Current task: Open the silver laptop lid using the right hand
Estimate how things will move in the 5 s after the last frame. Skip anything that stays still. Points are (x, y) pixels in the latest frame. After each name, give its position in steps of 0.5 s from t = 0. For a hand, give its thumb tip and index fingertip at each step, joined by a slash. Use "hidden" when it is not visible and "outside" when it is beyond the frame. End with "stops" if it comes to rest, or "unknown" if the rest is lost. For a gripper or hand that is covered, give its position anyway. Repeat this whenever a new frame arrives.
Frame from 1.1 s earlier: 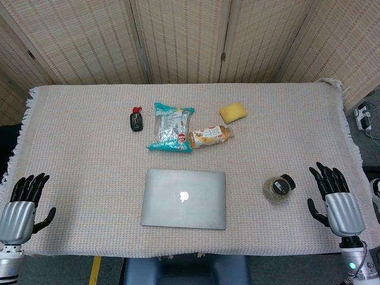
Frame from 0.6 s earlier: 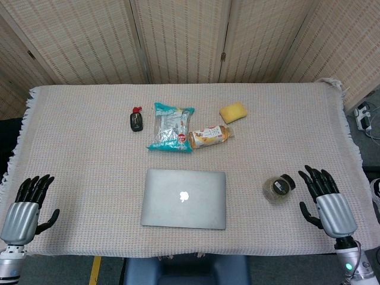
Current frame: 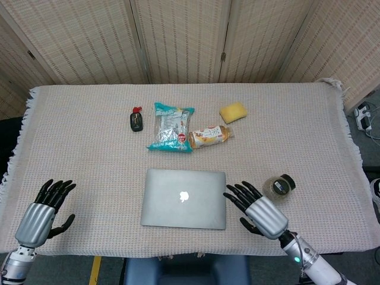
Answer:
silver laptop: (184, 199) (184, 199) (184, 199) (184, 199) (184, 196) (183, 192) (183, 187) (182, 184) (183, 182) (184, 181) (184, 178)
left robot hand: (74, 215)/(75, 185) (88, 222)/(94, 192) (90, 222)/(96, 193) (89, 222)/(95, 192) (89, 222)/(95, 192) (90, 223)/(95, 193) (103, 233)/(113, 206) (124, 237)/(139, 214) (140, 229)/(157, 206) (147, 221)/(164, 199) (147, 219)/(163, 198)
right robot hand: (241, 219)/(224, 194) (198, 232)/(174, 210) (185, 232)/(161, 209) (180, 229)/(156, 207) (177, 225)/(154, 205) (174, 219)/(153, 203) (173, 212)/(153, 197) (172, 206)/(152, 190) (173, 201)/(154, 185) (174, 198)/(155, 183) (176, 197)/(158, 182)

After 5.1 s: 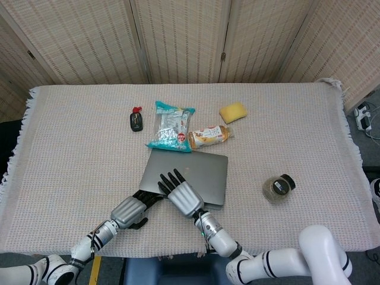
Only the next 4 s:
silver laptop: (185, 178) (185, 173) (185, 171) (186, 170) (189, 169) (190, 165) (190, 157) (190, 154) (190, 154)
right robot hand: (176, 197)/(159, 182) (180, 194)/(163, 179) (183, 189)/(167, 171) (191, 177)/(175, 153) (202, 156)/(188, 128) (211, 137)/(200, 109) (219, 120)/(212, 92) (225, 113)/(220, 84) (226, 112)/(220, 82)

